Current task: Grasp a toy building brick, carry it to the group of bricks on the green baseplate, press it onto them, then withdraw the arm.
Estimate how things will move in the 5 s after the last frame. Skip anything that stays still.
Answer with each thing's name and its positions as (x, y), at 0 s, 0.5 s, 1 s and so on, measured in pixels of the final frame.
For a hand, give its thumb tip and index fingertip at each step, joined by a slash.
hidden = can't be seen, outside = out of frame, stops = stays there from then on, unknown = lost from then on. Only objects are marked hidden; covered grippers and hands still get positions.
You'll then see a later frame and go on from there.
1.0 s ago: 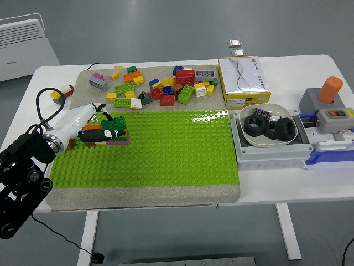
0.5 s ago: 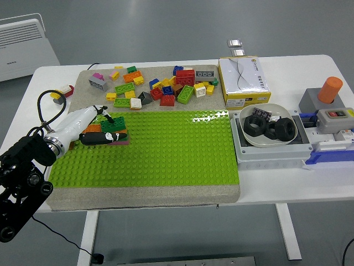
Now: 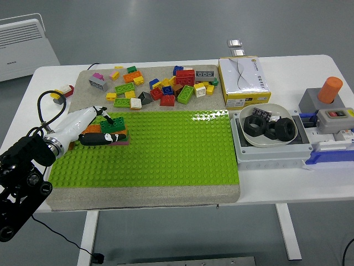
white and black robot hand: (126, 136)/(113, 123) (126, 139)/(113, 125) (125, 139)/(113, 124) (123, 139)/(112, 124) (124, 139)/(113, 124) (125, 138)/(113, 124) (126, 137)/(114, 124) (125, 131)/(112, 118) (101, 112)/(88, 99) (76, 106)/(63, 92) (58, 112)/(48, 97)

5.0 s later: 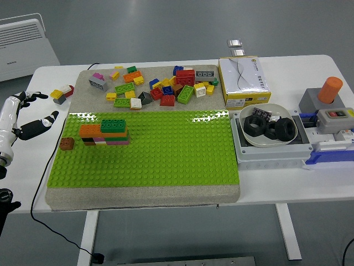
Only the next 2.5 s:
white and black robot hand: (58, 112)/(48, 97) (62, 117)/(54, 102) (61, 126)/(55, 110) (65, 142)/(61, 117) (65, 131)/(58, 109) (63, 116)/(53, 97)

